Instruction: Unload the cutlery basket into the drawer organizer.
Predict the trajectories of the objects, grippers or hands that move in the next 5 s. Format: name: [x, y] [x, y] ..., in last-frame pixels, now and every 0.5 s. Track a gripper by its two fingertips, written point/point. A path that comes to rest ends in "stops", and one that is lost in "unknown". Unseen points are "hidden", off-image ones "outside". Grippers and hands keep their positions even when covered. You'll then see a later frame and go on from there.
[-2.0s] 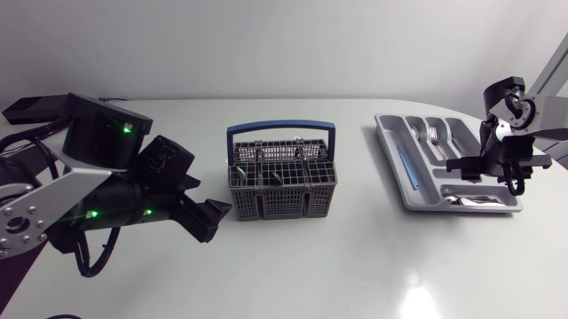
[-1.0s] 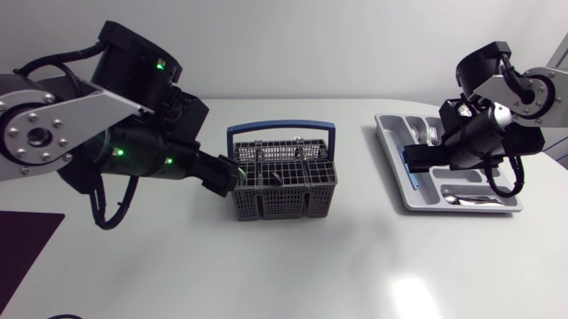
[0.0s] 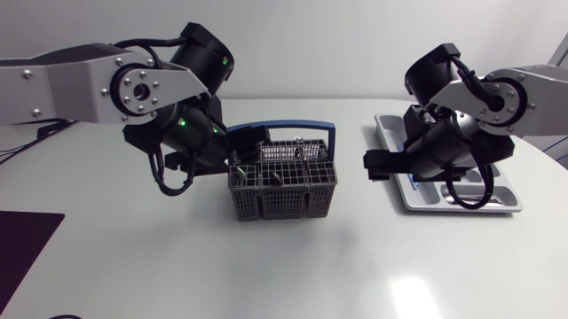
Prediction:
green plastic spoon: [246, 187] [246, 187] [246, 187] [246, 187] [245, 182] [246, 174] [252, 171] [258, 167] [273, 182] [294, 210] [312, 235]
robot's left gripper: [222, 179]/[250, 173] [227, 187]/[261, 174] [231, 185]/[256, 174] [233, 181]/[242, 178] [236, 176]/[237, 176] [232, 157]/[233, 157] [220, 155]/[221, 155] [233, 149]/[234, 148] [272, 187]/[273, 187] [297, 219]/[299, 220] [303, 227]/[305, 227]
robot's right gripper: [366, 178]/[408, 179] [365, 179]/[407, 181] [364, 180]/[407, 182] [364, 181]/[407, 183] [365, 184]/[407, 186] [366, 187]/[408, 189] [364, 186]/[407, 189] [353, 180]/[393, 179] [335, 206]/[358, 177] [311, 249]/[317, 210] [302, 246]/[303, 233]

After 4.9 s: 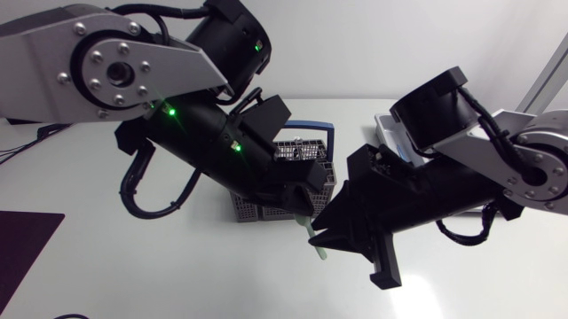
green plastic spoon: [311, 232] [320, 244] [328, 256] [390, 212] [449, 185] [476, 186] [477, 196] stops
robot's left gripper: [302, 225]/[303, 225] [303, 230]/[304, 230] [281, 200]/[321, 202] [244, 175]/[288, 161] [242, 182]/[285, 167] [255, 181]/[297, 162] [250, 181]/[291, 159] [246, 193]/[283, 172] [258, 193]/[278, 180] [267, 191]/[274, 186] [272, 188]/[274, 186]
robot's right gripper: [304, 246]/[305, 231] [300, 244]/[300, 242] [314, 259]/[314, 259] [375, 215]/[375, 215] [440, 176]/[440, 176] [469, 178]/[469, 178] [469, 200]/[476, 182] [461, 183]/[484, 155] [434, 180]/[459, 154] [427, 187]/[450, 161] [422, 194]/[445, 166]

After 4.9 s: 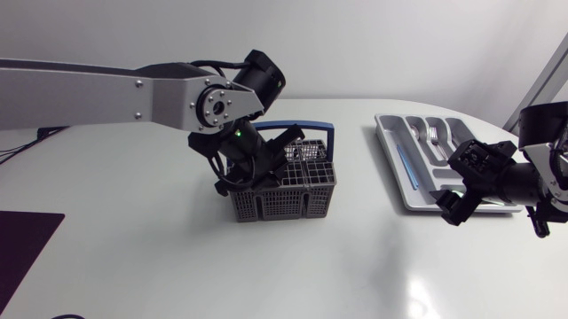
metal teaspoon: [280, 191] [276, 177] [272, 163] [280, 164] [296, 175] [308, 182] [314, 181] [319, 181] [355, 184] [435, 192] [472, 189]
robot's left gripper: [271, 189]/[274, 187] [271, 176]/[272, 175] [265, 151]/[266, 150] [264, 151]/[265, 151] [289, 170]/[290, 169] [298, 160]/[299, 159] [298, 159]/[299, 158] [291, 170]/[311, 150] [255, 156]/[290, 117] [217, 161]/[260, 139] [178, 182]/[222, 172]
robot's right gripper: [423, 193]/[446, 165] [420, 194]/[442, 165] [416, 188]/[440, 159] [398, 202]/[422, 167] [334, 210]/[355, 170] [298, 194]/[312, 173] [294, 183]/[297, 178] [296, 186]/[296, 185] [339, 194]/[339, 194] [424, 197]/[424, 197] [461, 187]/[461, 187]

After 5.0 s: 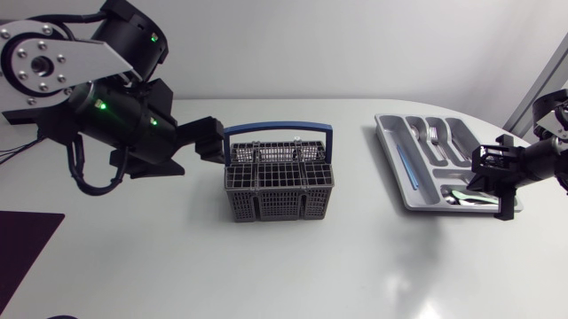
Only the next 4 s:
robot's left gripper: [178, 182]/[222, 172] [145, 194]/[191, 191] [121, 202]/[167, 202] [96, 211]/[144, 214] [86, 221]/[134, 230] [64, 219]/[115, 232] [56, 202]/[111, 212] [67, 203]/[117, 208] [73, 204]/[121, 206]
robot's right gripper: [461, 187]/[461, 187] [477, 186]/[477, 186] [476, 205]/[477, 174] [448, 189]/[468, 155] [451, 172]/[496, 147] [462, 176]/[518, 159] [450, 188]/[506, 180] [443, 194]/[494, 192] [443, 194]/[494, 192]

